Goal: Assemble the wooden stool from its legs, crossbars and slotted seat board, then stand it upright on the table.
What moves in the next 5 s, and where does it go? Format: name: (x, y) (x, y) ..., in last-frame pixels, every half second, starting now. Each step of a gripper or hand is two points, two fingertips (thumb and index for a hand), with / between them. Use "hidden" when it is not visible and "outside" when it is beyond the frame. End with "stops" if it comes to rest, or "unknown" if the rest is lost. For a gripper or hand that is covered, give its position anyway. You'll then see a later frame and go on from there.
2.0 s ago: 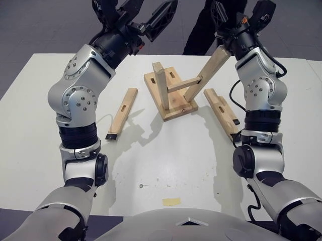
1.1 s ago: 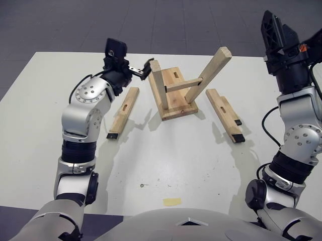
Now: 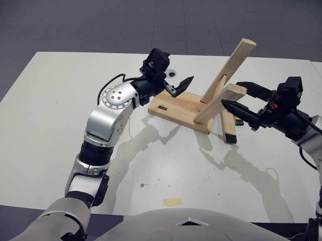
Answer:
wooden stool seat with two legs and crossbar: (203, 96) (210, 91) (214, 85) (214, 85) (203, 92) (192, 99) (189, 99) (191, 96) stops
left gripper: (170, 54)/(194, 76) (173, 55)/(197, 77) (175, 60)/(199, 83) (176, 62)/(199, 85) (163, 58)/(186, 79) (149, 54)/(173, 74) (145, 53)/(169, 73) (148, 55)/(171, 75) (143, 57)/(168, 75) (132, 58)/(160, 75) (129, 59)/(158, 76)
right gripper: (222, 101)/(236, 83) (227, 91)/(243, 81) (238, 57)/(268, 53) (241, 72)/(265, 80) (232, 73)/(250, 75) (224, 75)/(235, 69) (226, 66)/(240, 56) (235, 49)/(259, 36) (266, 49)/(285, 42) (312, 58)/(316, 63) (264, 69)/(287, 78)

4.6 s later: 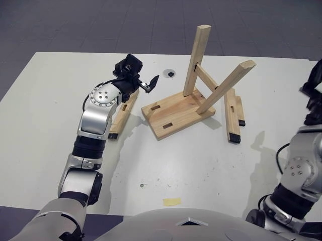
wooden stool seat with two legs and crossbar: (192, 95) (192, 95) (177, 89) (176, 89) (177, 90) (178, 92) stops
slotted wooden leg: (232, 114) (232, 114) (232, 114) (232, 114) (230, 114) (227, 113) (224, 110) (221, 107) stops
short wooden crossbar: (240, 111) (240, 111) (240, 111) (240, 111) (241, 110) (243, 110) (244, 109) (245, 110) (252, 112) (264, 84) (277, 34)
left gripper: (130, 58)/(159, 75) (129, 60)/(158, 76) (129, 66)/(156, 82) (132, 75)/(148, 96) (133, 80)/(149, 100) (134, 84)/(150, 104) (136, 88)/(152, 108) (138, 88)/(154, 108) (138, 87)/(154, 108) (141, 63)/(161, 78) (146, 24)/(172, 29)
right gripper: (321, 60)/(321, 68) (250, 71)/(278, 80) (267, 44)/(297, 56) (268, 83)/(299, 91) (256, 95)/(287, 101) (244, 107)/(275, 111) (231, 115)/(262, 117) (233, 112)/(255, 115) (246, 117)/(257, 120) (257, 92)/(269, 92) (268, 45)/(286, 43)

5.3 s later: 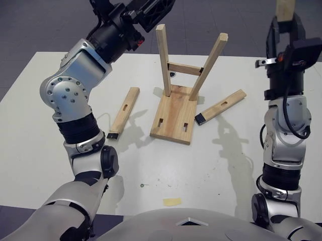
short wooden crossbar: (285, 4) (220, 17) (180, 24) (169, 32) (142, 57) (115, 81) (112, 89) (112, 92) (114, 92) (116, 94) (119, 95)
left gripper: (148, 0)/(178, 0) (156, 0)/(179, 0) (163, 0)/(179, 0) (157, 11)/(166, 11) (132, 37)/(141, 38) (107, 64)/(115, 65) (104, 73)/(112, 73) (104, 77)/(112, 77) (106, 78)/(115, 78) (109, 80)/(117, 80) (113, 85)/(121, 84)
right gripper: (275, 17)/(295, 14) (217, 37)/(234, 29) (182, 48)/(197, 37) (187, 50)/(206, 37) (199, 56)/(231, 42) (212, 62)/(255, 46) (214, 61)/(258, 46) (214, 61)/(258, 47) (213, 61)/(257, 46) (212, 60)/(256, 44) (213, 53)/(258, 36)

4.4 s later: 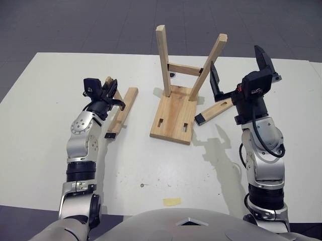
short wooden crossbar: (116, 93) (118, 95) (122, 96) (123, 97) (121, 97) stops
left gripper: (109, 80)/(117, 80) (112, 82)/(120, 81) (118, 97)/(127, 96) (117, 92)/(131, 92) (108, 49)/(134, 52) (109, 28)/(140, 32) (108, 45)/(136, 47) (80, 37)/(112, 41) (94, 84)/(120, 88) (108, 110)/(129, 117) (112, 122)/(126, 129)
right gripper: (212, 61)/(256, 46) (213, 54)/(259, 37) (212, 51)/(258, 33) (210, 49)/(256, 32) (208, 48)/(253, 30) (204, 49)/(249, 32) (198, 58)/(241, 42) (201, 58)/(245, 43) (203, 65)/(247, 52) stops

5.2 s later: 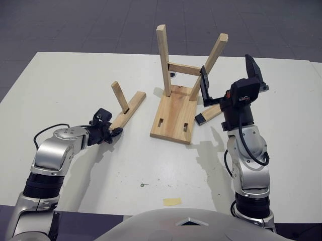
slotted wooden leg: (125, 114) (127, 106) (121, 47) (147, 24) (184, 32) (200, 40) (210, 47) (229, 56) (239, 87) (234, 105) (235, 99)
short wooden crossbar: (120, 97) (120, 88) (105, 28) (133, 3) (165, 11) (184, 20) (196, 28) (212, 37) (225, 70) (216, 92) (211, 92)
left gripper: (111, 124)/(122, 129) (115, 116)/(126, 119) (108, 68)/(122, 72) (127, 45)/(144, 55) (152, 53)/(166, 67) (164, 59)/(176, 75) (165, 64)/(177, 82) (155, 68)/(171, 95) (141, 84)/(158, 112) (130, 99)/(145, 121) (135, 103)/(150, 124)
right gripper: (203, 66)/(247, 54) (203, 63)/(247, 51) (211, 46)/(249, 40) (212, 7)/(227, 18) (212, 2)/(225, 12) (211, 6)/(223, 17) (219, 17)/(229, 27) (240, 28)/(247, 39) (251, 65)/(255, 74) (242, 86)/(247, 94) (238, 80)/(246, 87)
hand on the left: outside outside outside outside outside outside (18, 22)/(14, 25) (71, 26)/(67, 30) outside (117, 23)/(114, 31) (158, 37)/(158, 46)
hand on the right: outside outside outside outside outside outside outside outside outside (243, 10)/(242, 16) (223, 20)/(224, 29)

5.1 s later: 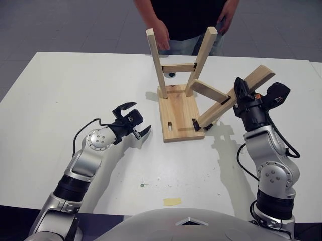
slotted wooden leg: (235, 97) (237, 93) (238, 89) (235, 90) (228, 94) (225, 93) (223, 93) stops
short wooden crossbar: (210, 92) (210, 92) (210, 92) (206, 96) (201, 103) (197, 100) (194, 99) stops
left gripper: (136, 103)/(151, 125) (137, 98)/(154, 118) (138, 92)/(157, 111) (139, 90)/(159, 109) (140, 91)/(159, 110) (141, 91)/(160, 111) (139, 89)/(159, 109) (136, 86)/(157, 105) (136, 85)/(156, 104) (137, 87)/(157, 105) (137, 88)/(157, 107)
right gripper: (238, 77)/(246, 85) (238, 74)/(247, 81) (238, 70)/(248, 76) (232, 72)/(242, 76) (222, 78)/(231, 77) (220, 77)/(230, 76) outside outside (224, 103)/(254, 104) (218, 121)/(239, 121) (223, 122)/(235, 123)
hand on the left: (169, 40)/(169, 49) (183, 33)/(180, 41) (197, 26)/(191, 33) (191, 24)/(186, 30) (172, 25)/(170, 31) (178, 18)/(177, 24) outside outside outside outside outside
hand on the right: (218, 22)/(220, 33) (240, 24)/(239, 34) (261, 26)/(258, 35) (264, 20)/(261, 29) (257, 9)/(254, 19) outside outside outside outside outside outside

